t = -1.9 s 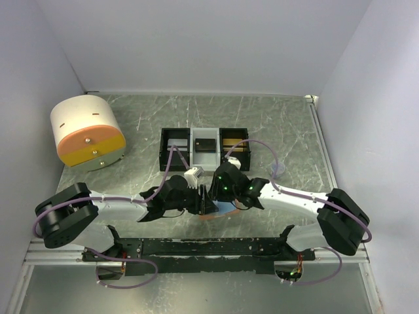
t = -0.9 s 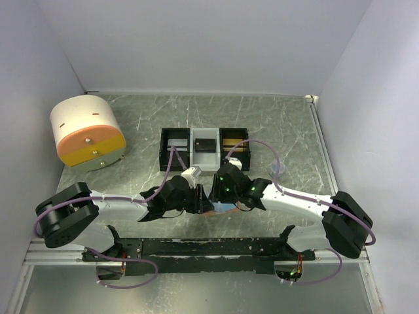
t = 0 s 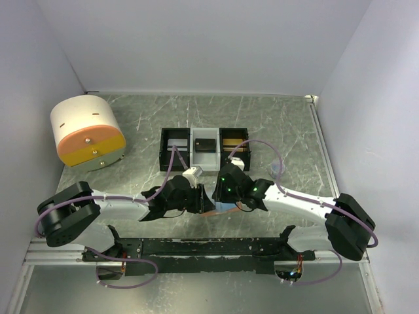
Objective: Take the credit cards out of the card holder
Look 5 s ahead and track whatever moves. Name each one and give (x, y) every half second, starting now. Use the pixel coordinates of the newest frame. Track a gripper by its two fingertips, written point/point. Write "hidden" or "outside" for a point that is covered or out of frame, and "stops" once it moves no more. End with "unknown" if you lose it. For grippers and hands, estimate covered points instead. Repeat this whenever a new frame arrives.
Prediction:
brown card holder with blue sleeves: (220, 203) (220, 203) (220, 202) (220, 202) (221, 202) (223, 200) (225, 199) (228, 196) stops
first grey card with black stripe: hidden hidden hidden hidden hidden (213, 198) (216, 198) (220, 197) stops
robot's right gripper: (213, 196)/(219, 197) (214, 196)/(219, 196) (213, 197)/(220, 198) (211, 196)/(219, 196) (211, 198)/(220, 198) (216, 197)/(222, 197) (223, 195)/(229, 196) (230, 190)/(236, 190) (244, 188)/(252, 190) (226, 188)/(234, 189) (224, 195)/(231, 195)

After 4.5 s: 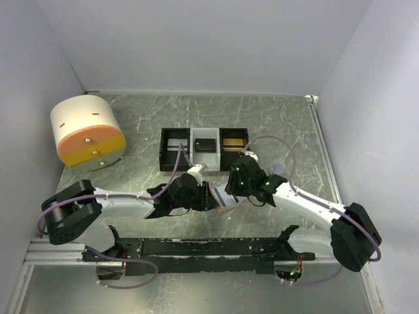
robot's left gripper: (214, 204)/(218, 205) (213, 203)/(218, 204) (211, 201)/(217, 201) (211, 202)/(218, 203) (207, 202)/(215, 202) (206, 198)/(214, 198) (207, 198)/(216, 198) (218, 202)/(223, 202) (217, 205)/(221, 204) stops
robot's right gripper: (226, 189)/(233, 190) (224, 195)/(231, 195) (222, 194)/(228, 194) (226, 198)/(232, 198) (225, 201)/(231, 202) (224, 203)/(230, 204) (224, 195)/(231, 196) (225, 199)/(230, 200) (226, 201)/(231, 202) stops

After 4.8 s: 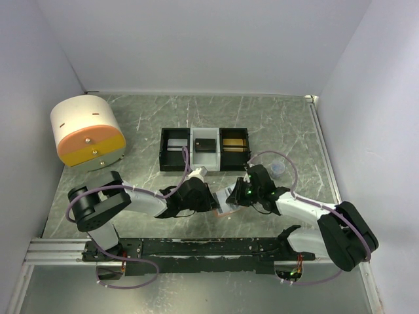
first grey card with black stripe: (223, 201) (226, 200) (228, 200) (228, 200) (228, 200) (228, 200) (228, 200) (230, 197) (232, 192) (231, 179) (214, 175)
robot's left gripper: (218, 206)/(218, 206) (216, 206)/(217, 206) (215, 207)/(216, 206) (222, 199)/(229, 200) (223, 204)/(228, 205) (221, 206)/(223, 206) (221, 206)/(223, 206) (219, 205)/(221, 205) (213, 204)/(215, 204) (201, 198)/(210, 198) (155, 167)/(175, 165)
robot's right gripper: (226, 201)/(228, 202) (229, 200)/(230, 200) (235, 200)/(236, 201) (235, 201)/(236, 201) (236, 200)/(236, 201) (232, 199)/(234, 200) (230, 200)/(231, 201) (231, 197)/(232, 197) (234, 193)/(234, 194) (235, 180)/(236, 180) (220, 176)/(220, 175)

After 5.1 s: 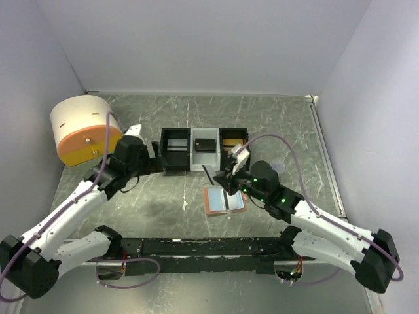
first grey card with black stripe: (211, 175) hidden hidden hidden hidden hidden hidden (177, 145) stops
robot's left gripper: (144, 165)/(165, 162) (123, 164)/(146, 162) (117, 166)/(140, 162) (112, 166)/(135, 161) (110, 167)/(134, 161) (106, 166)/(129, 159) (106, 167)/(129, 160) (109, 167)/(132, 161) (128, 165)/(149, 163) (180, 179)/(195, 183) (202, 194)/(217, 198)
robot's right gripper: (214, 177)/(215, 176) (189, 159)/(189, 158) (174, 148)/(174, 148) (177, 147)/(177, 147) (177, 144)/(177, 143) (178, 140)/(179, 139) (178, 148)/(179, 136) (178, 142)/(185, 128) (221, 166)/(234, 163) (224, 188)/(239, 188) (227, 189)/(242, 191)

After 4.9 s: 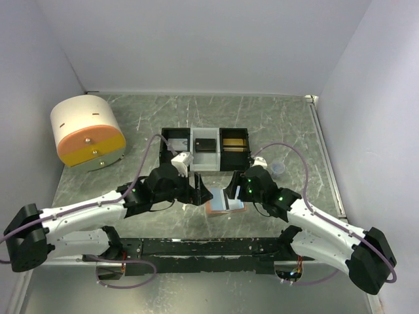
robot's left gripper: (197, 192)/(212, 196) (213, 194)/(227, 196) (217, 197)/(230, 197) (216, 201)/(228, 200) (213, 203)/(224, 203) (215, 202)/(226, 202) (219, 202)/(227, 201) (222, 203)/(225, 202) (224, 204)/(224, 204) (220, 205)/(220, 205) (219, 205)/(219, 205)
robot's right gripper: (226, 190)/(241, 191) (233, 188)/(246, 189) (233, 189)/(244, 190) (230, 191)/(241, 192) (227, 194)/(235, 194) (233, 196)/(238, 196) (232, 196)/(236, 197) (231, 197)/(236, 198) (231, 197)/(236, 198) (231, 197)/(236, 198) (227, 197)/(233, 198)

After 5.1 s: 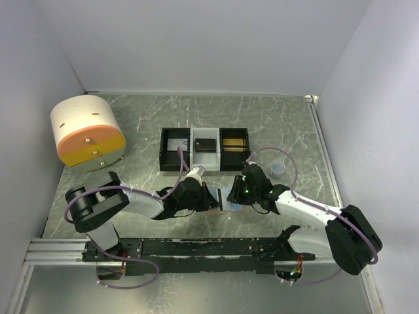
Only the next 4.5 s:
second grey card with black stripe: (224, 200) (226, 199) (226, 199) (225, 199) (224, 199) (225, 198) (221, 197) (218, 194) (210, 193) (202, 192)
robot's left gripper: (219, 205)/(219, 205) (221, 204)/(223, 204) (222, 205)/(223, 204) (220, 204)/(220, 204) (219, 205)/(221, 204) (223, 204)/(224, 204) (219, 203)/(219, 203) (216, 199)/(216, 199) (207, 201)/(207, 201) (194, 196)/(194, 196)
robot's right gripper: (228, 199)/(234, 199) (228, 198)/(234, 199) (227, 198)/(232, 199) (227, 197)/(232, 198) (226, 199)/(231, 200) (227, 199)/(232, 200) (227, 198)/(233, 199) (220, 193)/(230, 193) (219, 190)/(230, 190) (217, 189)/(223, 189)

